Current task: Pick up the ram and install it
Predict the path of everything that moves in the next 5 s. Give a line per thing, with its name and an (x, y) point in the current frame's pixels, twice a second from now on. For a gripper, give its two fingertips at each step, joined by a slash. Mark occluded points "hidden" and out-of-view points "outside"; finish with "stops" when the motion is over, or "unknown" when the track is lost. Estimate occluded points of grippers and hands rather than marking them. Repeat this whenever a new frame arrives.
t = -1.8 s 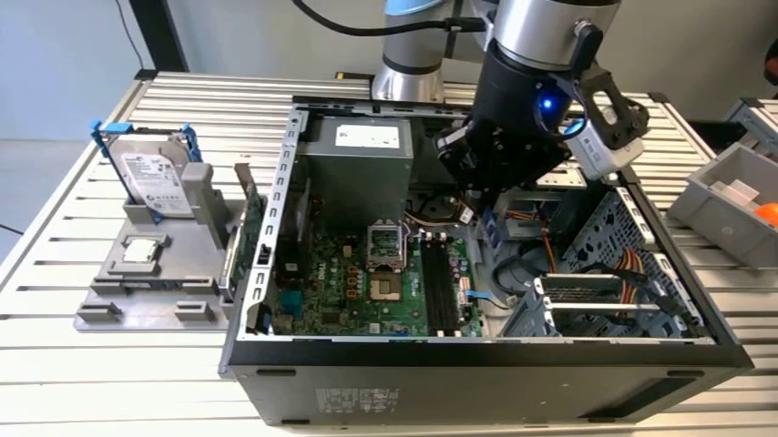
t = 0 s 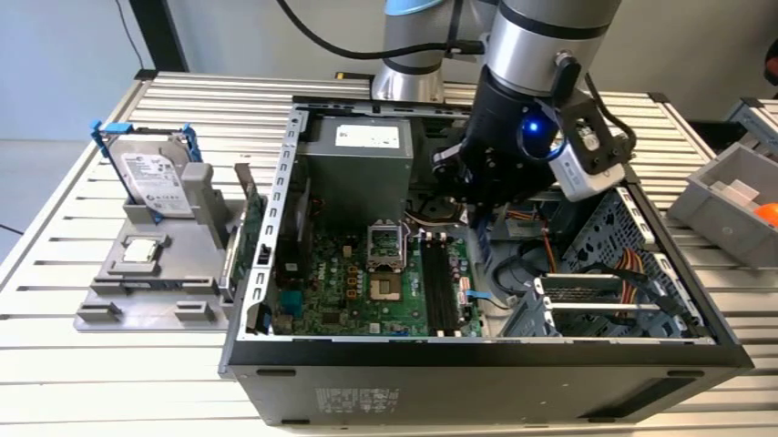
blue RAM stick: (483, 244) (480, 247) (478, 249) (476, 251) (475, 255) (472, 259) (470, 264) (467, 269) (465, 273) (463, 277) (462, 281)
gripper: (477, 222)/(477, 222) (474, 227)/(474, 227) (472, 230)/(472, 230) (471, 231)/(471, 231) (469, 236)/(469, 236) (467, 240)/(467, 240) (466, 245)/(466, 245) (464, 249)/(464, 249) (463, 255)/(463, 255) (463, 260)/(463, 260) (463, 265)/(463, 265)

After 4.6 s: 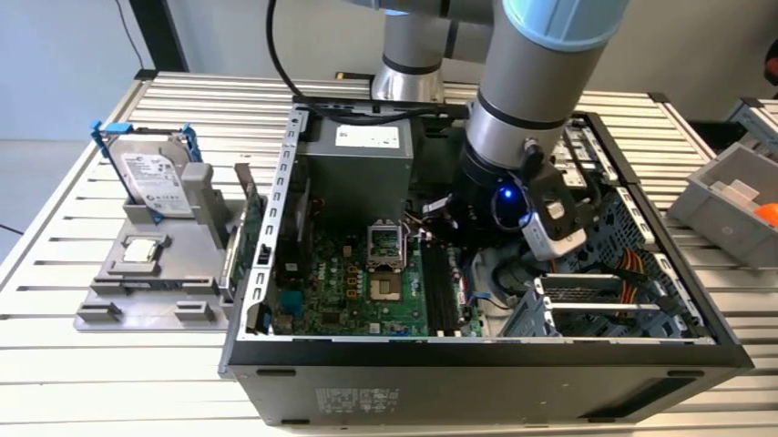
blue RAM stick: (463, 278) (462, 281) (461, 285) (460, 287) (460, 290) (459, 292) stops
gripper: (463, 261)/(463, 261) (463, 266)/(463, 266) (461, 269)/(461, 269) (459, 272)/(459, 272) (458, 275)/(458, 275) (456, 277)/(456, 277) stops

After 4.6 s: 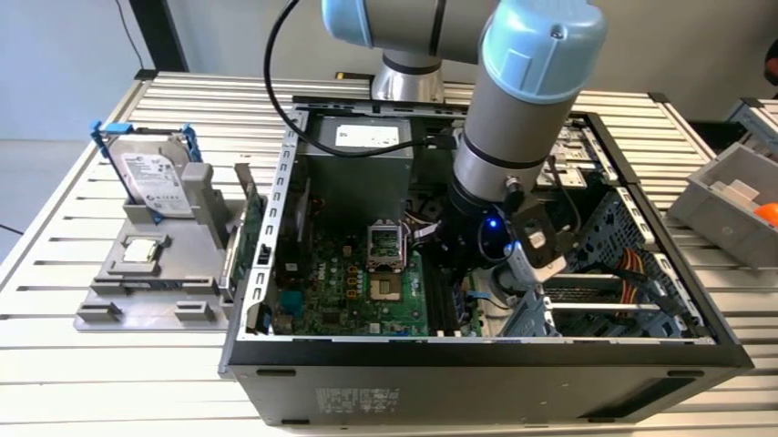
gripper: (454, 280)/(454, 280) (453, 280)/(453, 280) (453, 280)/(453, 280) (453, 280)/(453, 280) (451, 280)/(451, 280) (451, 282)/(451, 282) (450, 282)/(450, 282) (485, 278)/(419, 276) (489, 270)/(421, 268) (491, 264)/(422, 262) (471, 263)/(441, 263)

